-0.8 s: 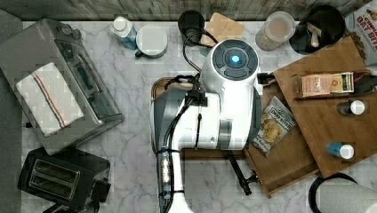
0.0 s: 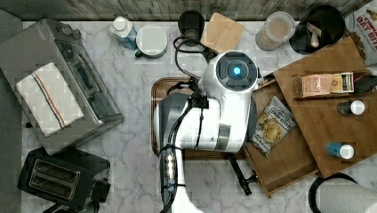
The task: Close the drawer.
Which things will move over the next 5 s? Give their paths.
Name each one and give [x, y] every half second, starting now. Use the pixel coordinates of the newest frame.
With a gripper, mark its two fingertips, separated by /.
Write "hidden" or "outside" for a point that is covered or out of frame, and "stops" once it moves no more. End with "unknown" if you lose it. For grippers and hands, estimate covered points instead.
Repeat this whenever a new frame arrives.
wooden drawer with black handle: [274, 135] [274, 135] [274, 135] [274, 135] [274, 135] [274, 135] [274, 135] [274, 135] [279, 133] [291, 128] [307, 119]
bag of potato chips: [270, 127] [270, 127] [270, 127] [270, 127] [270, 127] [270, 127] [270, 127] [270, 127] [274, 124] [286, 119] hidden
gripper: [209, 97]/[204, 94] [203, 115]/[198, 114] [204, 131]/[199, 132] [205, 156]/[201, 157] [212, 147]/[209, 149] [224, 154]/[220, 156] [219, 162]/[215, 164] [219, 169]/[215, 170] [229, 157]/[225, 159] [239, 142]/[235, 144] [254, 127]/[251, 130]

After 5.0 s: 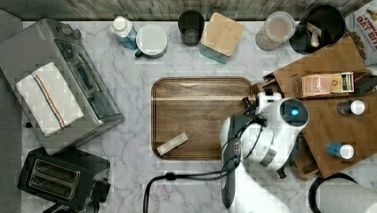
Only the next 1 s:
wooden drawer with black handle: [307, 119] [315, 116] [323, 112]
gripper: [254, 127]/[251, 130] [270, 115]/[267, 118] [271, 114]/[268, 117]

